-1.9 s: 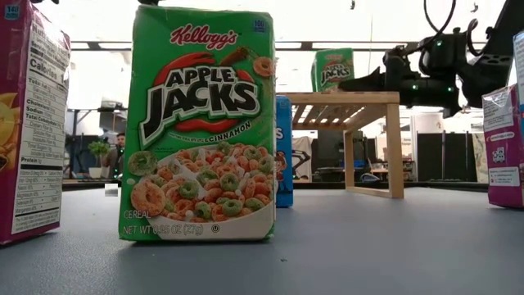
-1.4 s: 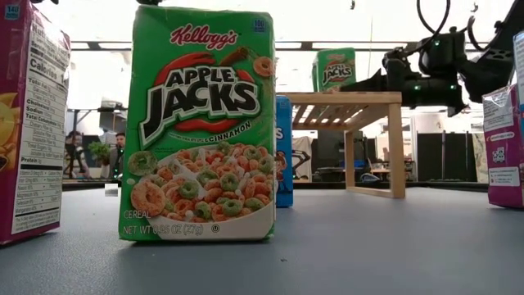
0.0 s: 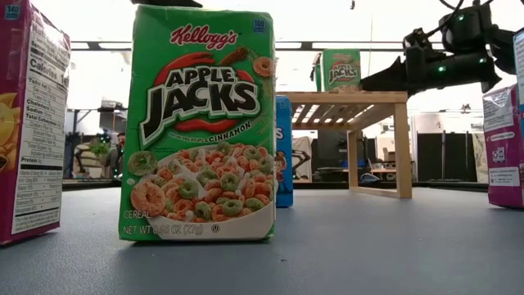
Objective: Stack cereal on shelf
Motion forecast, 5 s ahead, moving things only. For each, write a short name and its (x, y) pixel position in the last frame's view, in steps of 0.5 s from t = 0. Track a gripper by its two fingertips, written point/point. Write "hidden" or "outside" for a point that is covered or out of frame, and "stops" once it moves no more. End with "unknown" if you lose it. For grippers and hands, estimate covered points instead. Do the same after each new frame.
robot's left gripper: (201, 8)/outside (197, 24)/outside (223, 26)/outside (231, 0)/outside outside (232, 2)/outside outside (218, 22)/outside (225, 30)/outside (214, 57)/outside (198, 87)/(174, 11)
robot's right gripper: (362, 80)/(363, 85) (375, 58)/(374, 66) (379, 49)/(375, 58) (385, 30)/(379, 42) (396, 12)/(385, 27) (395, 13)/(385, 28) (395, 13)/(385, 27) (395, 13)/(385, 27) (395, 13)/(385, 28) (392, 17)/(383, 31) (391, 19)/(382, 33)

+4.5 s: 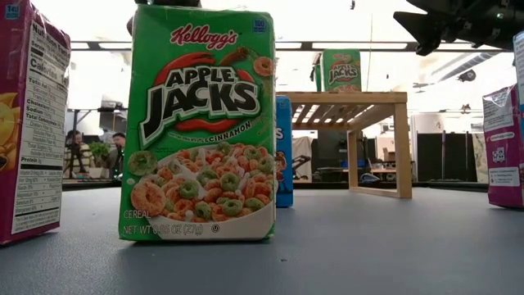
green Apple Jacks box: (199, 125) (198, 124) (198, 124) (213, 87) (263, 29) (310, 16) (327, 26) (333, 33) (339, 40) (342, 41) (344, 40)
robot's left gripper: (214, 57)/outside (198, 87)/(174, 11) (191, 85)/(171, 37) (206, 37)/(190, 1) outside outside outside (323, 15)/(326, 7) (325, 30)/(328, 23) (329, 22)/(332, 13) (329, 22)/(333, 12)
robot's right gripper: (392, 17)/(383, 31) (391, 19)/(382, 33) (391, 19)/(382, 33) (391, 19)/(382, 33) (399, 1)/(386, 18) (390, 13)/(378, 29) (383, 23)/(372, 37) (381, 25)/(371, 39) (380, 29)/(370, 43) (377, 35)/(364, 54) (375, 27)/(359, 48)

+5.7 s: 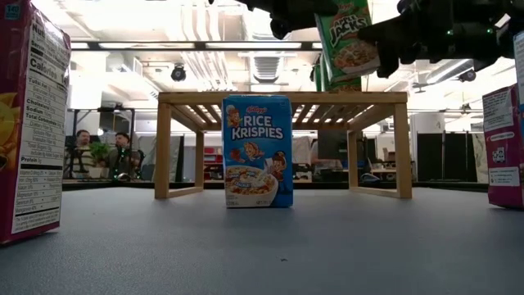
green Apple Jacks box: (346, 37) (356, 29) (366, 22) (371, 27) (370, 36) (364, 46) (357, 55) (355, 59) stops
robot's left gripper: (331, 21)/(334, 10) (329, 22)/(334, 8) (305, 4)/outside outside outside outside outside outside stops
robot's right gripper: (359, 34)/(348, 49) (357, 37)/(350, 47) (377, 20)/(368, 29) (384, 23)/(375, 32) (380, 41)/(373, 48) (374, 44)/(366, 51) (365, 59)/(359, 65) (364, 61)/(358, 69) (364, 64)/(357, 73) (362, 66)/(354, 78) (373, 66)/(363, 78)

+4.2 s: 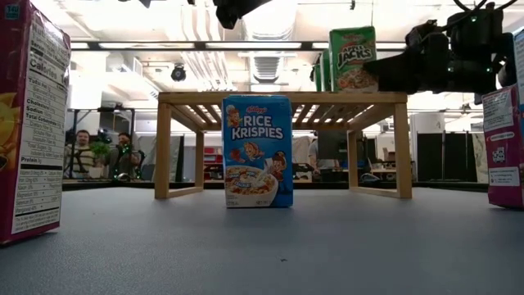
blue Rice Krispies box: (258, 152) (258, 152) (258, 152) (258, 152) (258, 152) (258, 152) (258, 152) (258, 152) (259, 149) (260, 145) (269, 71)
robot's left gripper: outside outside outside outside outside (276, 49)/(279, 25) (259, 73)/(261, 54) (245, 97)/(248, 84) (242, 131)/(247, 122) (248, 121)/(250, 115) (260, 51)/(260, 43)
robot's right gripper: (364, 67)/(356, 76) (365, 65)/(356, 77) (378, 69)/(368, 80) (396, 42)/(386, 55) outside outside outside outside outside outside outside

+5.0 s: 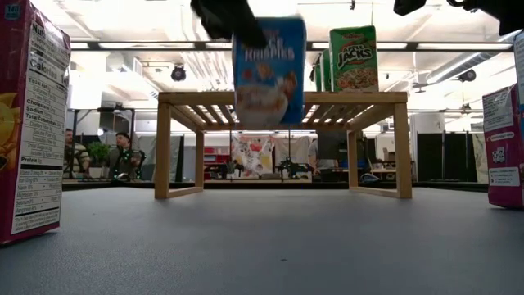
blue Rice Krispies box: (269, 71) (278, 36) (264, 63) (266, 75) (267, 80) (266, 83) (263, 88) (264, 86) (269, 82) (274, 81) (278, 86)
robot's left gripper: (260, 51)/(260, 43) (270, 24)/(271, 20) (255, 54)/(256, 48) (260, 65)/(261, 62) (258, 76)/(260, 72) (260, 75)/(262, 70) (258, 75)/(259, 72) (266, 71)/(267, 67) (270, 65)/(271, 62) (275, 69)/(276, 65) (276, 76)/(277, 73)

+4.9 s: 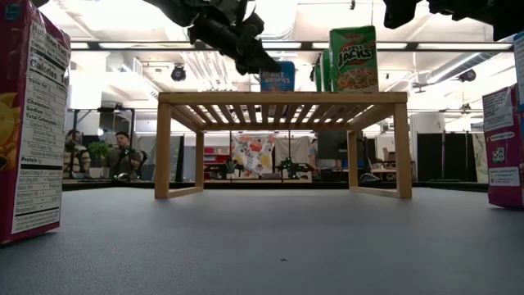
blue Rice Krispies box: (521, 111) (521, 111) (521, 111) (521, 111) (521, 111) (521, 111) (521, 111) (521, 111) (520, 111) (492, 88) (367, 11)
robot's left gripper: (277, 75)/(278, 72) (268, 78)/(271, 72) (236, 77)/(238, 70) (227, 51)/(228, 40) (226, 12)/outside (232, 28)/(231, 9) (245, 19)/outside (247, 26)/(248, 5) (248, 24)/(249, 2) (248, 23)/(249, 1) (242, 5)/outside
robot's right gripper: outside outside outside outside outside/(356, 9) outside outside outside/(519, 51) outside outside outside

